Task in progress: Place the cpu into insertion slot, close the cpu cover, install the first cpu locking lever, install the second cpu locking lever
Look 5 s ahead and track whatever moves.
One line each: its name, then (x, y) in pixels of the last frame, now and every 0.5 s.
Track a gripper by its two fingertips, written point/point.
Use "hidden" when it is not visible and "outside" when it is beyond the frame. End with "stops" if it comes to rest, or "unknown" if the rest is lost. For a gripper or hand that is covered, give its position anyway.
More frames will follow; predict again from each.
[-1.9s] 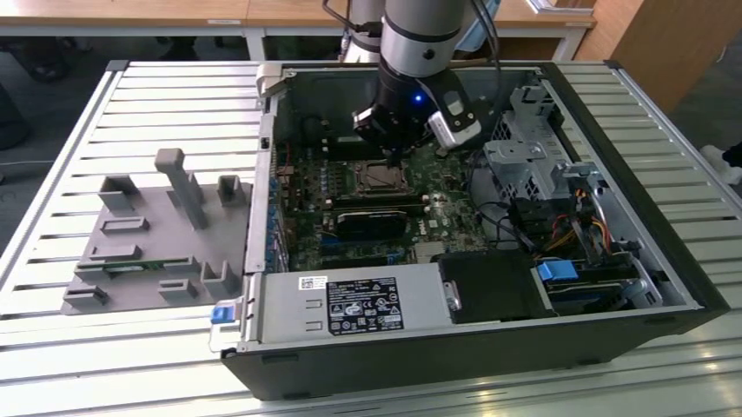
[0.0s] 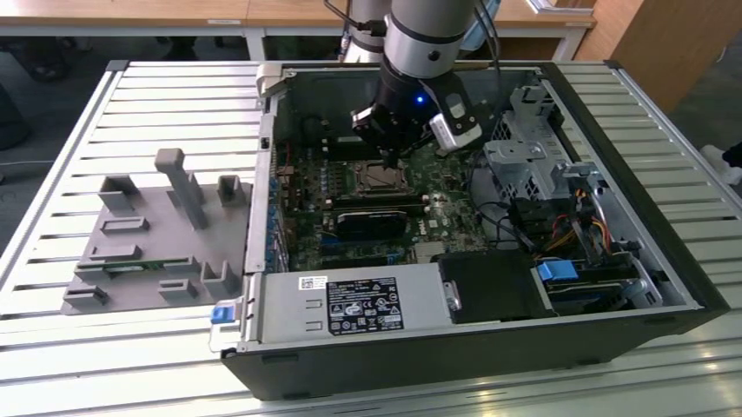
gripper: (390, 166)/(389, 166) (390, 165)/(390, 165) (390, 167)/(389, 167) (390, 168)/(389, 168) (390, 169)/(389, 169) (390, 170)/(389, 170) (390, 171)/(389, 171) (389, 174)/(388, 174) (387, 176)/(386, 176) (384, 178)/(384, 178) (380, 179)/(379, 179)

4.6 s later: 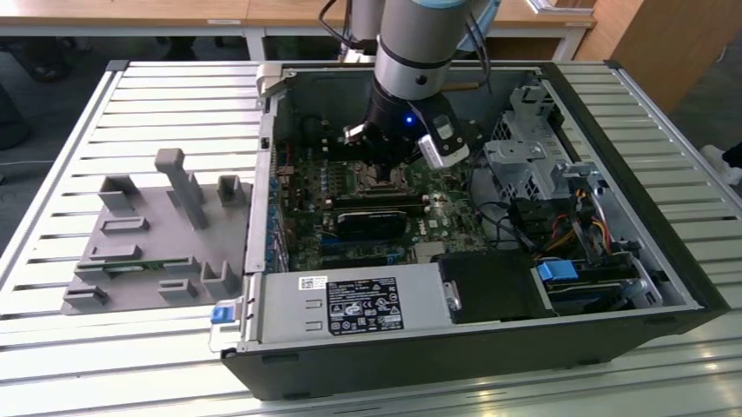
gripper: (384, 179)/(383, 179) (379, 180)/(378, 180) (375, 184)/(374, 184) (373, 186)/(373, 186) (372, 187)/(371, 187) stops

